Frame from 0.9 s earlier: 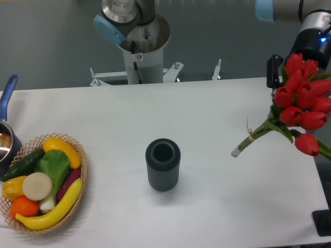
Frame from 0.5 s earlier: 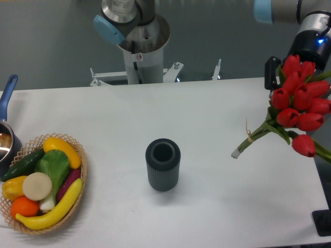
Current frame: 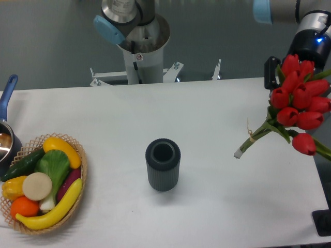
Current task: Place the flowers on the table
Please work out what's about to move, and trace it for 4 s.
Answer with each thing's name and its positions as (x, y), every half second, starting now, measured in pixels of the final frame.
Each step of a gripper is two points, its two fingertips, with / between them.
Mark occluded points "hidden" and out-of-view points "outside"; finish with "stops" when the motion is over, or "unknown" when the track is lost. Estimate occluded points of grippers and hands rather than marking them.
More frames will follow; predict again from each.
red tulip bouquet: (293, 107) (289, 115) (270, 133) (251, 156) (237, 181) (229, 189) (227, 189) stops
gripper: (293, 119)/(273, 110) (290, 124)/(270, 118) (275, 137)/(257, 133) (260, 152)/(244, 147) (243, 183)/(230, 176) (241, 188)/(228, 181) (249, 190)/(223, 176) (275, 169)/(242, 157) (308, 126)/(275, 114)

